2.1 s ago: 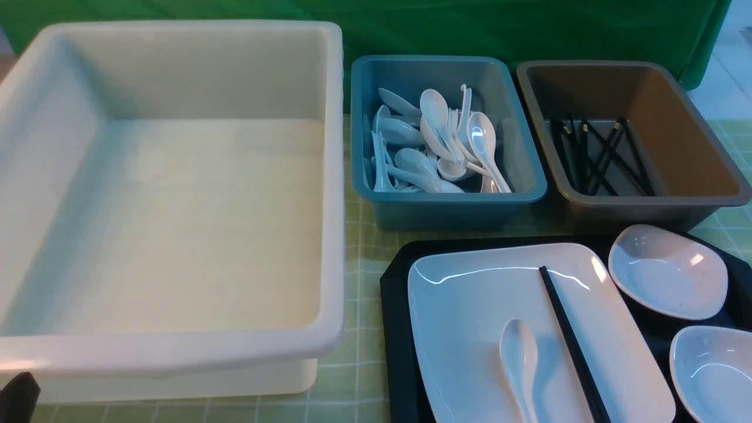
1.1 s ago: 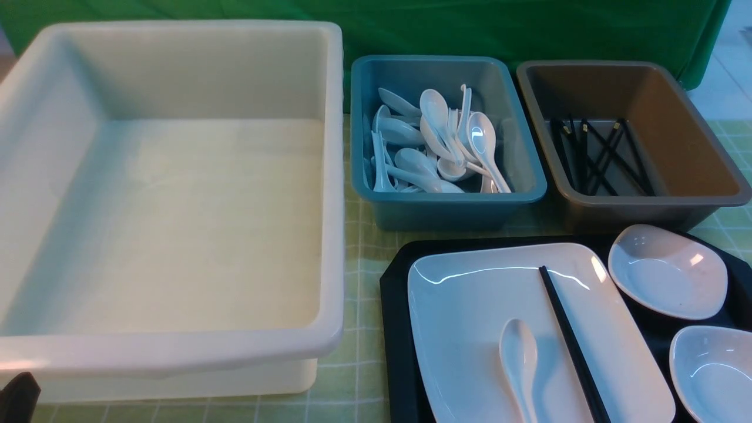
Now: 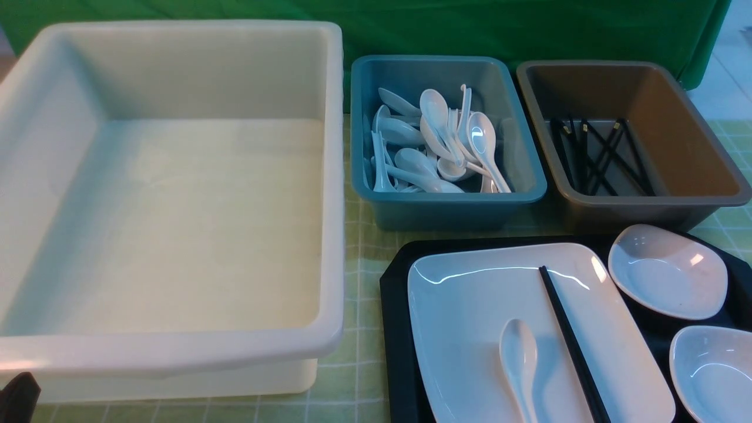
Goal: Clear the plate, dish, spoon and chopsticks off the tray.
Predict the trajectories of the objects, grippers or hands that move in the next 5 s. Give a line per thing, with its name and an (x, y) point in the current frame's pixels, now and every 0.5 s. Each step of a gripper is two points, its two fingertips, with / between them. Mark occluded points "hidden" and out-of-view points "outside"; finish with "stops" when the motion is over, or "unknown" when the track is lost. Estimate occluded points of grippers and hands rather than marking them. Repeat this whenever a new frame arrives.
black chopsticks: (577, 349) (577, 349) (577, 349) (577, 349) (577, 349) (577, 349) (577, 349) (571, 355) (632, 273) (620, 230) (608, 188)
robot's right gripper: outside outside outside outside (679, 388)/(710, 381) (576, 381)/(609, 369) (570, 397)/(602, 386) (585, 398)/(595, 394) (616, 279)/(627, 275) (643, 56)/(655, 55) (589, 108)/(605, 107)

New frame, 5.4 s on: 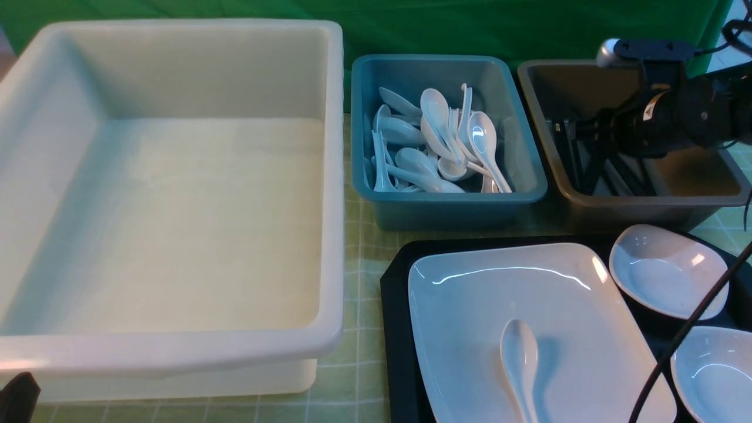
robot's left gripper: outside/(25, 383) outside/(25, 383) outside/(25, 383) outside/(25, 383) outside/(25, 383) outside/(25, 383) outside/(25, 383) (15, 359)/(9, 341) outside (81, 319)/(81, 319) (114, 301)/(115, 301)
robot's right gripper: (592, 142)/(616, 142) outside outside outside outside outside outside outside outside outside outside

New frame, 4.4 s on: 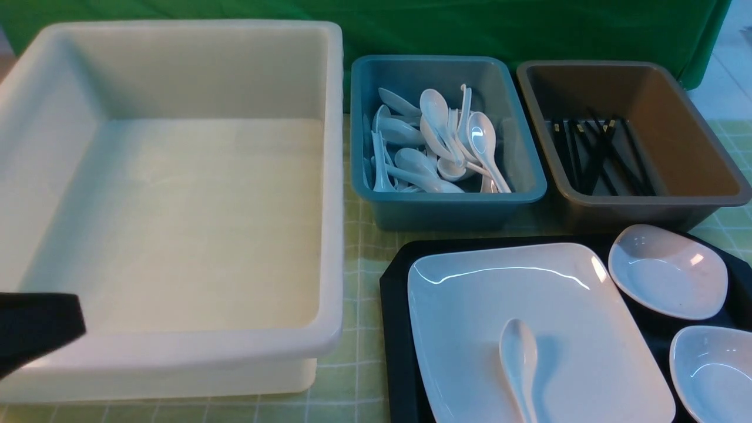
white soup spoon: (521, 372) (521, 372) (521, 372) (521, 372) (507, 380) (494, 387) (499, 192) (458, 135) (442, 149) stops
robot's left gripper: (63, 308)/(63, 308) (118, 308)/(119, 308) (64, 270)/(74, 266) (38, 259)/(73, 247) (38, 248)/(74, 237) (38, 245)/(75, 235) (38, 244)/(75, 234) (54, 241)/(89, 230) (91, 234)/(122, 221) (159, 200)/(159, 199) (242, 245)/(243, 245)
robot's right gripper: outside outside outside outside outside outside (508, 261)/(512, 259) (467, 96)/(480, 94) (500, 85)/(513, 79) (718, 41)/(719, 40) outside

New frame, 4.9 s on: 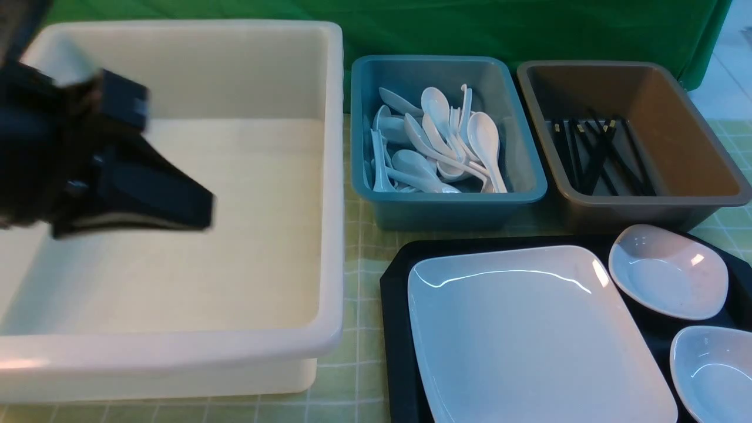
white square plate: (535, 343) (535, 343) (535, 343) (535, 343) (535, 343) (534, 341) (534, 339) (546, 330) (548, 328) (541, 328) (550, 323)
small white dish: (667, 271) (667, 271) (667, 271) (667, 271) (667, 271) (667, 271) (667, 271) (679, 269) stops
robot's left gripper: (204, 213)/(205, 213) outside outside outside outside outside outside/(485, 404) outside/(485, 412) (486, 405)/(490, 397) (451, 385)/(457, 381) (463, 362)/(468, 360)

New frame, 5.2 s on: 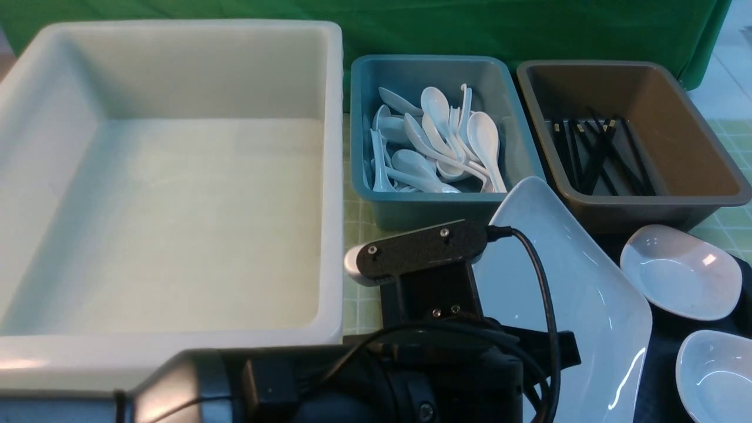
white square plate: (557, 321) (572, 318) (583, 295) (263, 119) (95, 86) (103, 119) (125, 149) (136, 174) (147, 196) (151, 209) (153, 214)
robot's left gripper: (465, 355)/(470, 354) (492, 307)/(496, 307) (484, 259)/(489, 258) outside outside outside (26, 145)/(28, 142) (41, 197)/(42, 194) (25, 217)/(27, 215) (27, 257)/(41, 235) (4, 191)/(27, 172)

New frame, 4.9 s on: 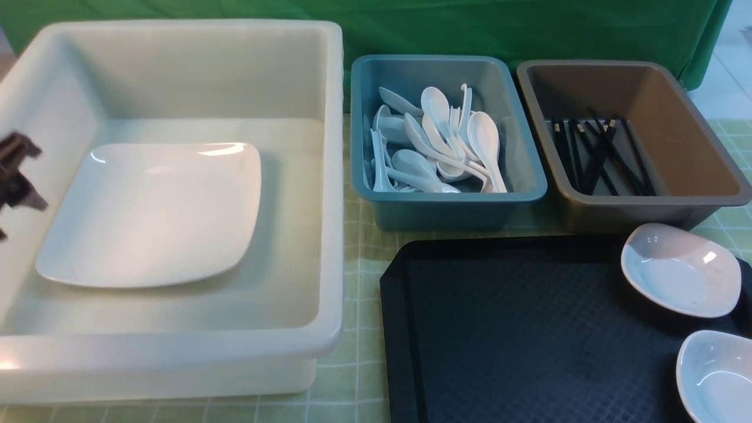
small white dish: (731, 383) (731, 383) (731, 383) (731, 383) (731, 383) (734, 385) (687, 202) (376, 6) (285, 159) (252, 262) (256, 296)
robot's left gripper: outside/(33, 197) (188, 183)/(188, 183) (500, 336)/(503, 336) (657, 379)/(700, 387) (677, 382)/(721, 387) (698, 399)/(710, 400) (638, 175)/(640, 175) outside (197, 190)/(198, 189) (214, 277)/(215, 276) (212, 316)/(213, 315)

